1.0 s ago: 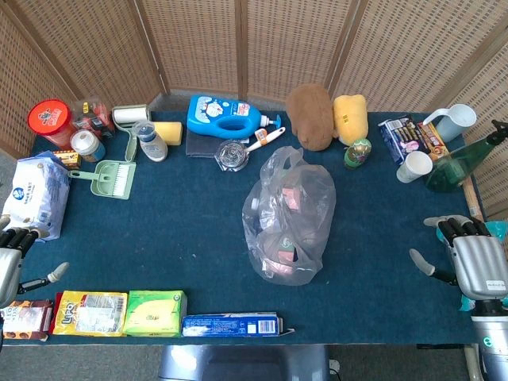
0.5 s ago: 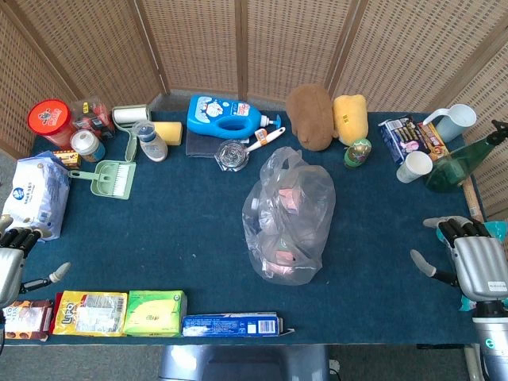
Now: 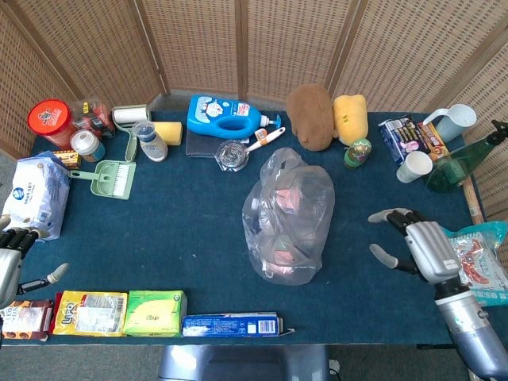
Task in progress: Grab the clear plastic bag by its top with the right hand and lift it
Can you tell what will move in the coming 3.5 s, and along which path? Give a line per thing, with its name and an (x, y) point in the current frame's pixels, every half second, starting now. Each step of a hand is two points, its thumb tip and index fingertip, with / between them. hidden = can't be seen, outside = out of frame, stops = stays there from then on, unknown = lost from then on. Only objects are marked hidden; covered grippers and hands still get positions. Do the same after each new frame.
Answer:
clear plastic bag with items: (289, 217) (289, 217) (289, 217) (288, 217) (283, 218) (271, 220) (269, 215) (274, 212)
left robot hand: (67, 265)/(46, 234) (63, 264)/(44, 233) (58, 263)/(39, 235) (55, 262)/(36, 236) (52, 262)/(34, 237) (50, 261)/(32, 237) stops
right robot hand: (371, 247)/(369, 219) (332, 234)/(325, 212) (302, 227)/(295, 208) (271, 227)/(261, 214) (245, 229)/(231, 227) (224, 224)/(210, 244) (225, 190)/(209, 206) (249, 163)/(244, 187)

